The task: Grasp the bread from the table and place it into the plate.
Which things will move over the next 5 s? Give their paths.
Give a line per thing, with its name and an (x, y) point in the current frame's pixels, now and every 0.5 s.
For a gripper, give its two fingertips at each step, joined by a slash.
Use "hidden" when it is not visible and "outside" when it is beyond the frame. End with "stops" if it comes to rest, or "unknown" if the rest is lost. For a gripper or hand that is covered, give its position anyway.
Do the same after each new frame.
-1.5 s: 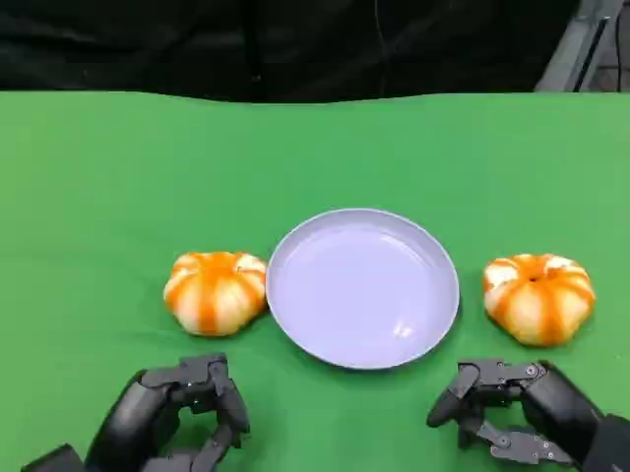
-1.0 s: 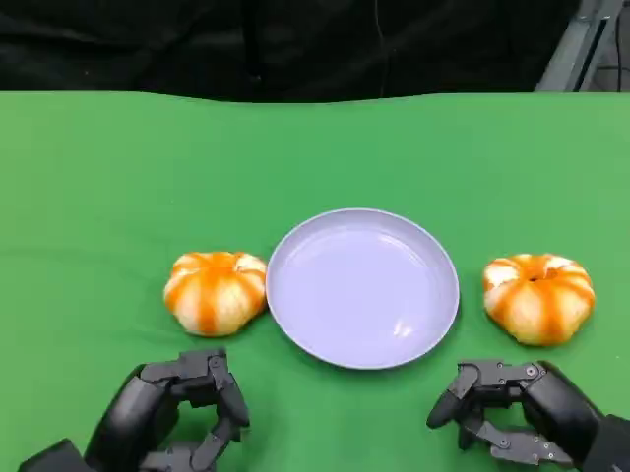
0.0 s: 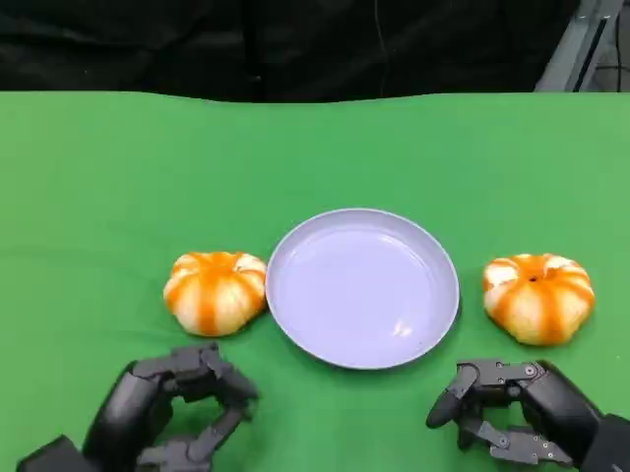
left gripper: (243, 409)/(257, 395) (247, 402)/(259, 363) (250, 396)/(261, 330) (245, 378)/(252, 296) (237, 358)/(239, 261) (236, 351)/(241, 252) (237, 348)/(244, 252) (236, 342)/(244, 251) (236, 336)/(242, 249) (239, 336)/(243, 250) (230, 330)/(247, 255)

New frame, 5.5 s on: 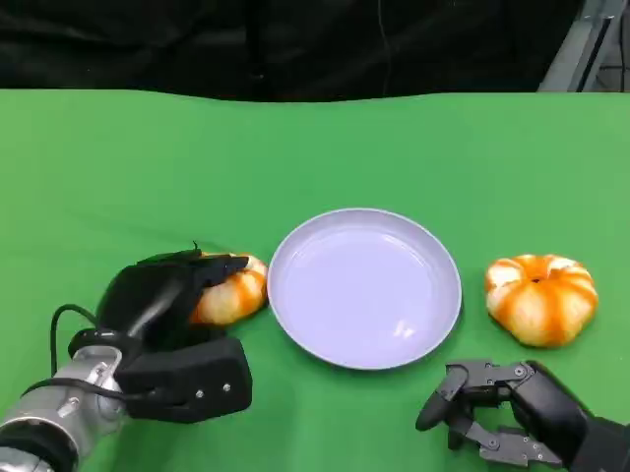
orange striped bread: (218, 288) (212, 283) (202, 276) (208, 239) (256, 222) (292, 227) (325, 240) (351, 251) (371, 261) (374, 261) (383, 286)
left gripper: (226, 333)/(248, 261) (222, 324)/(233, 271) (218, 319)/(220, 265) (222, 286)/(223, 230) (266, 273)/(270, 216) (302, 278)/(309, 217) (334, 287)/(343, 227) (355, 295)/(372, 238) (368, 297)/(395, 247) (372, 291)/(399, 239) (386, 274)/(397, 205)
right gripper: (449, 419)/(417, 427) (449, 420)/(417, 427) (449, 421)/(417, 428) (448, 421)/(416, 428) (447, 420)/(415, 426) (443, 421)/(411, 427) (436, 423)/(403, 432) (434, 424)/(402, 434) stops

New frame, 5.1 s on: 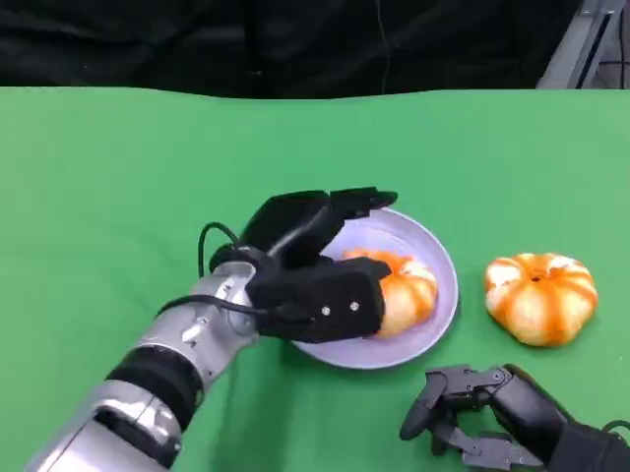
left gripper: (390, 269)/(397, 197) (386, 244)/(396, 167) (354, 214)/(355, 137) (328, 204)/(322, 122) (257, 213)/(251, 133) (206, 230)/(197, 147) (193, 281)/(188, 207) (193, 335)/(194, 264) (208, 362)/(210, 288) (243, 389)/(238, 312) (253, 404)/(263, 345)
right gripper: (434, 426)/(403, 437) (435, 427)/(405, 438) (436, 427)/(407, 439) (439, 430)/(408, 441) (442, 431)/(413, 443) (443, 432)/(414, 444) stops

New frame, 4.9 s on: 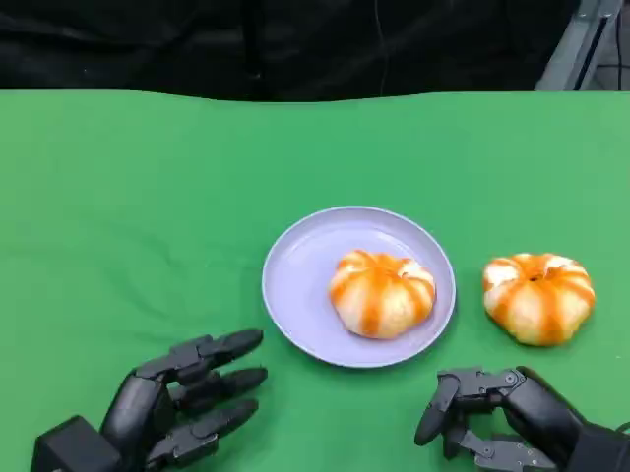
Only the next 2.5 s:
left gripper: (257, 403)/(262, 335) (236, 408)/(270, 384) (230, 403)/(258, 401) stops

